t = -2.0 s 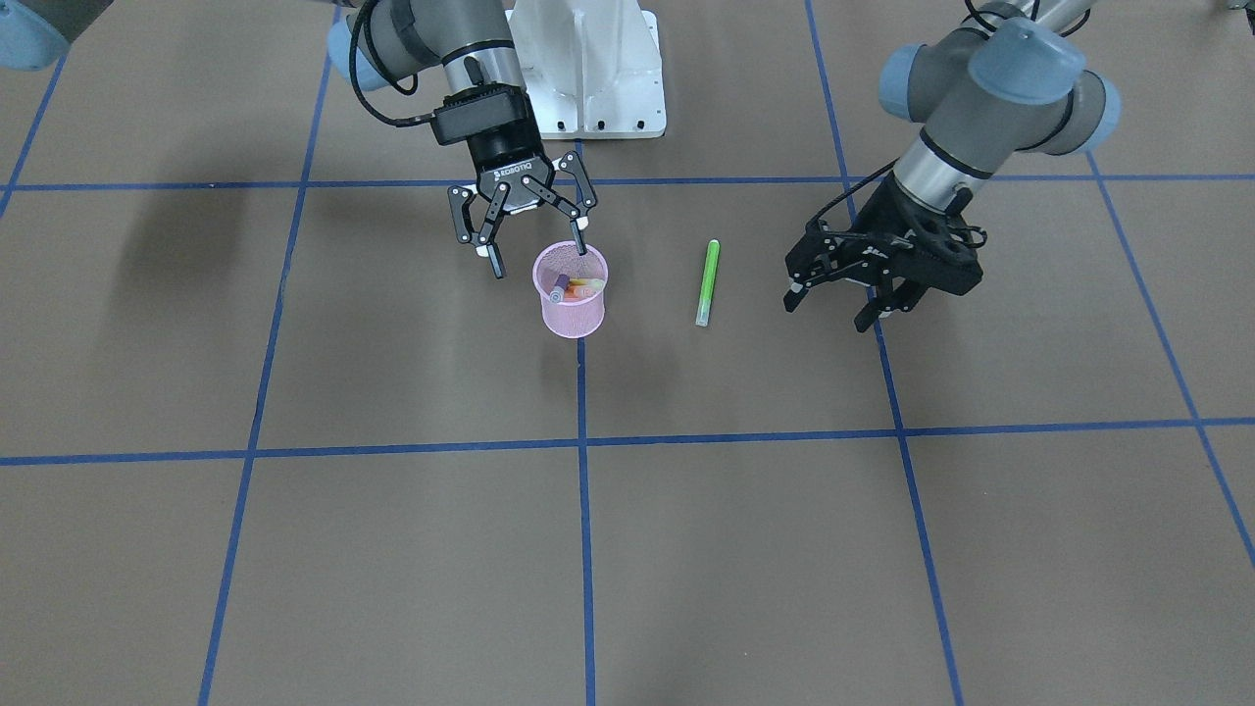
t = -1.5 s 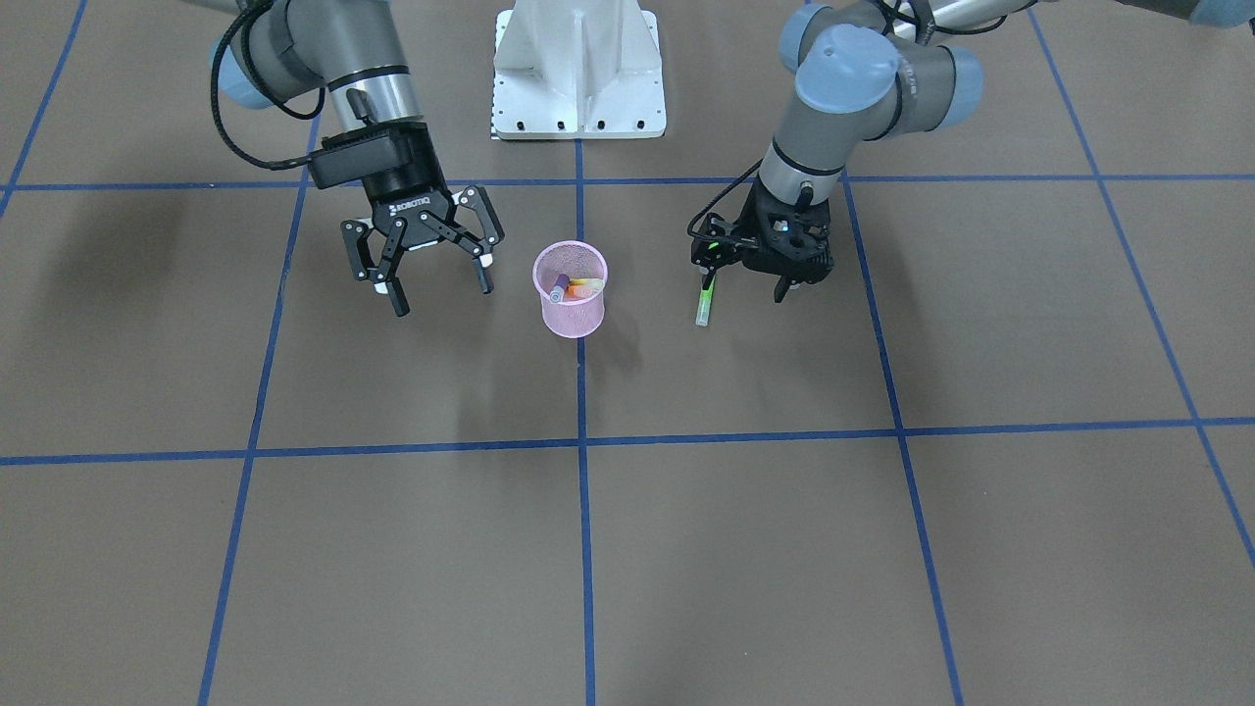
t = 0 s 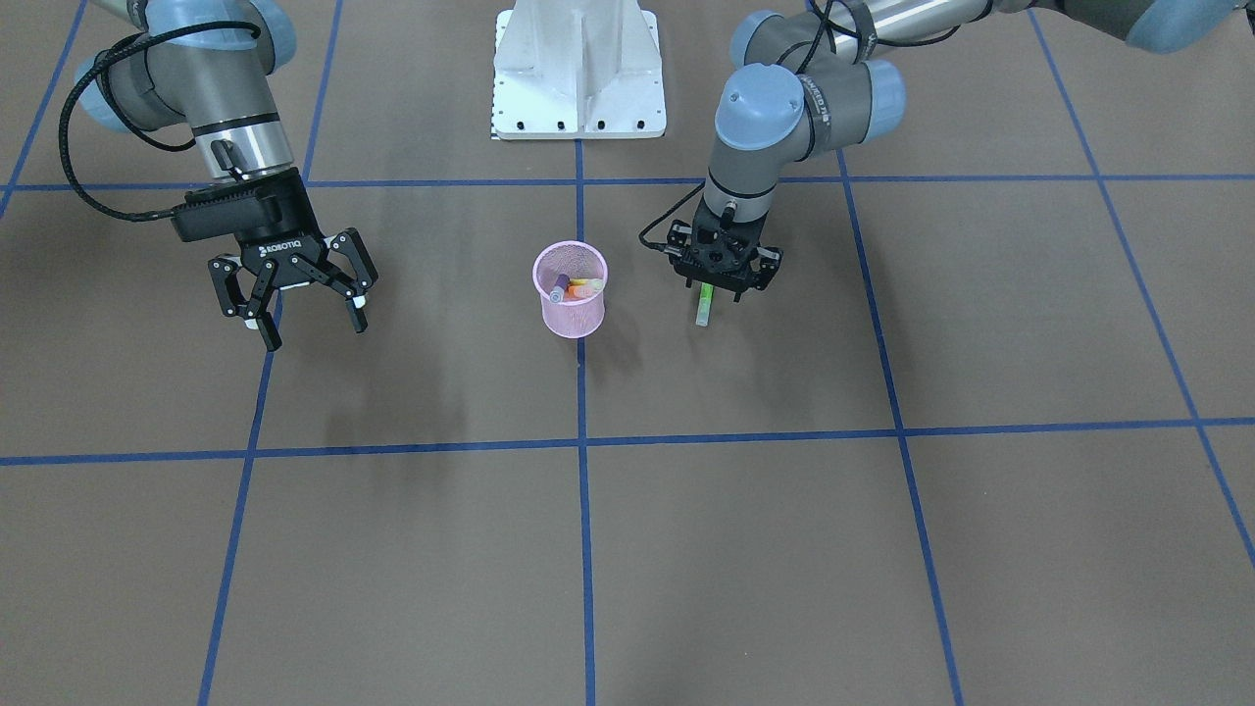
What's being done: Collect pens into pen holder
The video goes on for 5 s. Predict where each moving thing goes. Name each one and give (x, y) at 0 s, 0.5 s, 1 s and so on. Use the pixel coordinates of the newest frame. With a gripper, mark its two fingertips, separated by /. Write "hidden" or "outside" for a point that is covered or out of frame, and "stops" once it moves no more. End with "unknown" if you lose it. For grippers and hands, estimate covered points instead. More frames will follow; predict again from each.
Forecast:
green highlighter pen: (708, 282) (708, 282) (708, 282) (708, 282) (708, 282) (707, 281) (698, 271) (663, 244) (635, 231) (617, 233) (600, 235)
robot's left gripper: (735, 299)/(688, 285) (728, 302)/(690, 290) (723, 302)/(693, 293) (721, 302)/(691, 293) (719, 303)/(693, 295) (711, 300)/(700, 297) (700, 285)/(689, 282) (664, 245)/(652, 240) (616, 245)/(603, 237) (595, 243)/(583, 236) (591, 260)/(579, 254)

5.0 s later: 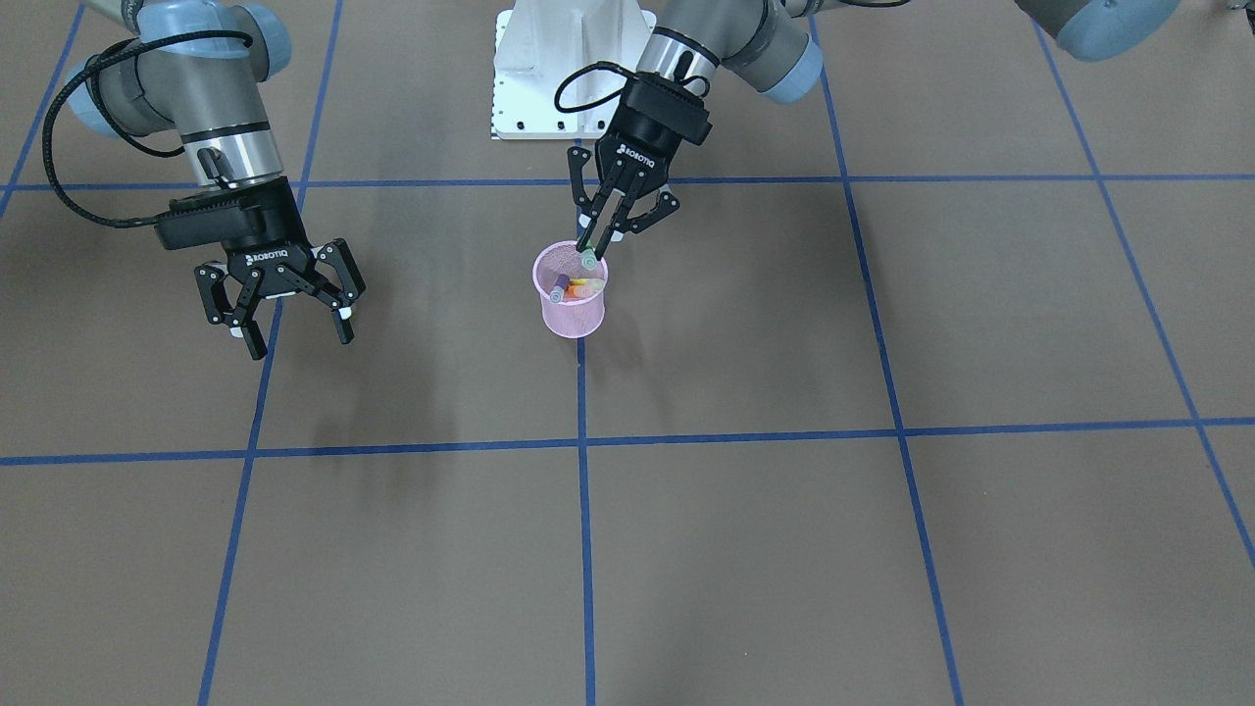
green highlighter pen: (600, 235) (594, 241) (588, 247) (582, 253) (580, 269) (577, 285) (575, 300) stops
robot's left gripper: (592, 260)/(579, 254) (578, 268)/(566, 262) (575, 274)/(562, 268) (575, 277)/(562, 271) (596, 273)/(534, 243) (651, 293)/(576, 256) (922, 386)/(838, 361) (1206, 373)/(1110, 359) outside/(1226, 331) outside/(1248, 303) outside
robot's right gripper: (347, 345)/(267, 359) (346, 346)/(265, 359) (345, 346)/(264, 359) (341, 345)/(261, 359) (338, 346)/(258, 359) (272, 374)/(187, 385) (90, 431)/outside outside outside outside outside

